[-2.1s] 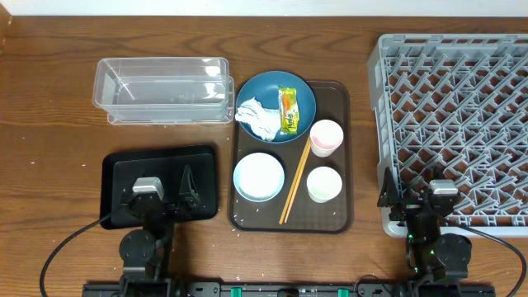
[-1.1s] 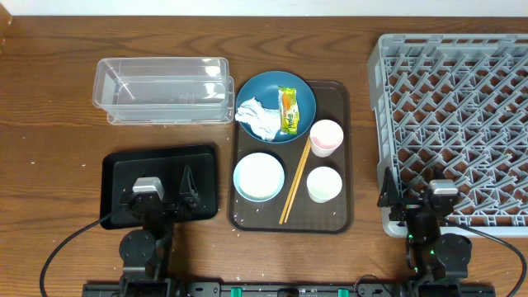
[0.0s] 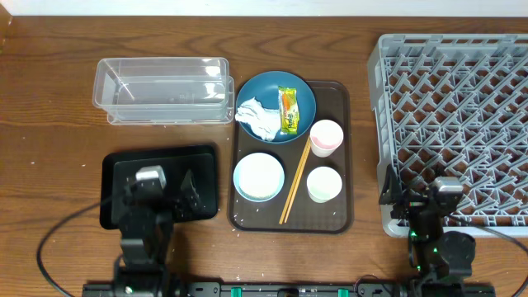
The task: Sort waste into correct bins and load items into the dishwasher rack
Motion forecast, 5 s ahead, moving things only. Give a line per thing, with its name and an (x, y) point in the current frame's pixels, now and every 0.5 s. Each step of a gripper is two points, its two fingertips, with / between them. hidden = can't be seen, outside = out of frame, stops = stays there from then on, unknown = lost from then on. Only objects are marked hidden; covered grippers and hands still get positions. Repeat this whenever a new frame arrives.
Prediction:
crumpled white napkin: (258, 119) (258, 119) (258, 119) (258, 119) hidden hidden (180, 91) stops
yellow snack wrapper: (288, 111) (288, 111) (288, 111) (288, 111) (285, 111) (282, 111) (280, 113) (280, 113) (283, 114) (265, 97) (213, 57)
robot's left gripper: (150, 177)/(190, 172) (159, 166)/(200, 159) (179, 114)/(217, 109) (245, 95)/(278, 106) (256, 121)/(266, 127) (243, 80)/(250, 83) (173, 69)/(200, 73) (248, 81)/(273, 92) (269, 120)/(286, 128) (268, 117)/(269, 117) (201, 72)/(202, 72)
robot's right gripper: (390, 165)/(434, 166) (392, 143)/(438, 144) (384, 136)/(430, 135) stops

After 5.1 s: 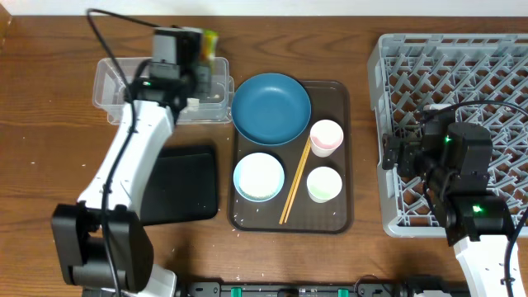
yellow snack wrapper: (206, 51) (187, 81) (183, 87) stops
pale green cup: (324, 184) (324, 184) (321, 181) (317, 177) (313, 173) (296, 114) (314, 116) (327, 124) (326, 125) (365, 106) (428, 92)
robot's left gripper: (191, 73)/(193, 73) (173, 83)/(194, 83) (271, 128)/(288, 134) (306, 166)/(321, 176) (306, 174)/(307, 175) (272, 95)/(273, 95) (300, 118)/(301, 117) (314, 127)/(314, 127) (313, 128)/(315, 126) (290, 130)/(303, 125) (214, 134)/(239, 132)
robot's right gripper: (384, 136)/(429, 135) (384, 136)/(429, 134) (384, 136)/(429, 134) (384, 136)/(429, 134) (384, 136)/(429, 135) (354, 134)/(391, 118) (327, 146)/(344, 110) (329, 141)/(338, 112) (330, 140)/(337, 116) (338, 129)/(351, 114) (430, 93)/(455, 96)

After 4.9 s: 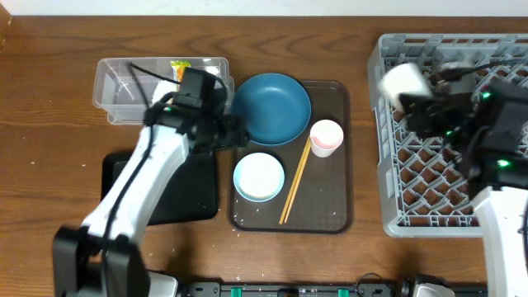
pale green cup: (405, 87) (518, 116) (526, 168) (525, 180) stops
pink cup: (326, 138) (326, 138) (326, 138) (326, 138) (326, 138) (326, 138) (321, 141) (308, 119) (295, 88) (300, 92) (300, 94)
robot's left gripper: (223, 138)/(247, 136) (204, 128)/(230, 126) (203, 128)/(230, 126) (203, 124)/(232, 122) (231, 92)/(260, 94) (299, 120)/(324, 129) (312, 139)/(313, 139) (279, 92)/(280, 92) (282, 91)/(283, 91) (286, 96)/(286, 96) (286, 98)/(287, 97)
robot's right gripper: (405, 96)/(428, 94) (523, 112)/outside outside (526, 146)/outside (490, 100)/(526, 125) (439, 93)/(480, 107) (439, 95)/(481, 109) (408, 97)/(441, 95) (328, 123)/(338, 94) (307, 123)/(313, 90) (307, 114)/(310, 92)

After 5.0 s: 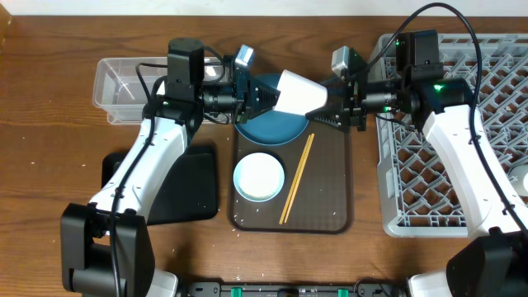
pink cup: (300, 94) (335, 89) (455, 111) (523, 127) (515, 135) stops
dark blue plate: (271, 109) (271, 109) (271, 109) (271, 109) (271, 109) (271, 109) (272, 109) (301, 85) (402, 45) (525, 35) hidden
robot's left gripper: (286, 98)/(287, 97) (251, 124)/(268, 117) (204, 118)/(230, 114) (201, 120)/(227, 116) (201, 121)/(227, 117) (195, 134)/(222, 130) stops
robot's right gripper: (307, 114)/(310, 92) (348, 102)/(365, 93) (493, 100)/(520, 109) (526, 128)/outside (515, 92)/outside (383, 64)/(417, 65) (304, 100)/(320, 98) (317, 93)/(317, 93) (485, 12)/(485, 12) outside outside

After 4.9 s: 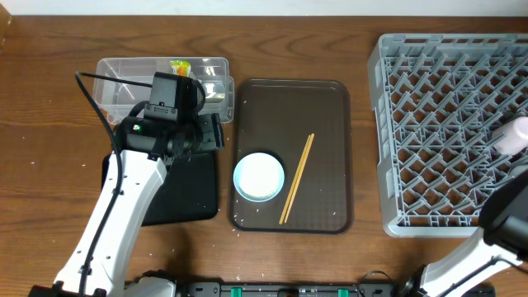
light blue bowl: (258, 177) (258, 177) (258, 177) (258, 177) (258, 177) (256, 175) (250, 171) (227, 156) (194, 153) (183, 161) (177, 153)
white rice: (259, 176) (259, 176) (259, 176) (259, 176) (259, 175) (256, 174) (250, 170) (227, 156) (191, 157) (175, 179) (173, 185)
robot's left gripper: (194, 136)/(222, 131) (195, 135)/(222, 130) (194, 134)/(223, 129) (194, 134)/(223, 129) (236, 146)/(264, 148) (273, 183)/(292, 189) (273, 181)/(274, 181) (257, 158)/(258, 158) (206, 146)/(206, 145) (180, 144)/(180, 144) (168, 142)/(168, 142)
robot's right gripper: outside outside outside outside (414, 68)/(448, 69) (400, 70)/(434, 69) stops

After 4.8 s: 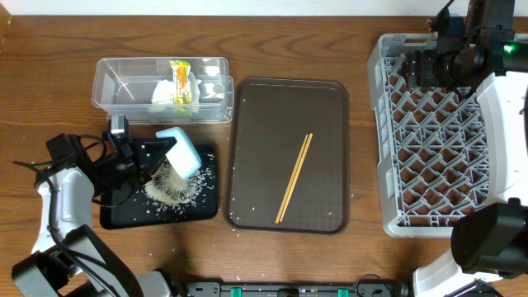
light blue bowl: (180, 153) (172, 153) (170, 153) (213, 141) (256, 134) (269, 137) stops
white rice: (172, 184) (173, 186) (173, 186) (173, 186) (173, 185) (172, 181) (173, 184) (174, 182) (175, 177) (176, 172) (177, 168)
black tray: (159, 186) (159, 186) (159, 186) (159, 186) (159, 186) (159, 186) (159, 186) (160, 183) (162, 176) (164, 170) (165, 166)
robot's left gripper: (173, 141)/(173, 141) (167, 141)/(167, 141) (166, 142)/(166, 141) (183, 142)/(183, 141) (282, 135)/(283, 136) (285, 142)/(289, 143) (219, 163)/(229, 162) (151, 222)/(154, 216) (144, 239)/(146, 232) (149, 215)/(152, 208) (156, 231)/(164, 219)
robot's right gripper: (402, 71)/(436, 71) (402, 72)/(436, 71) (402, 73)/(436, 72) (402, 73)/(436, 72) (402, 74)/(436, 73) (399, 74)/(434, 74) (358, 72)/(387, 67) (315, 97)/(331, 93) (301, 98)/(317, 94) (301, 99)/(317, 94) (300, 109)/(320, 104)

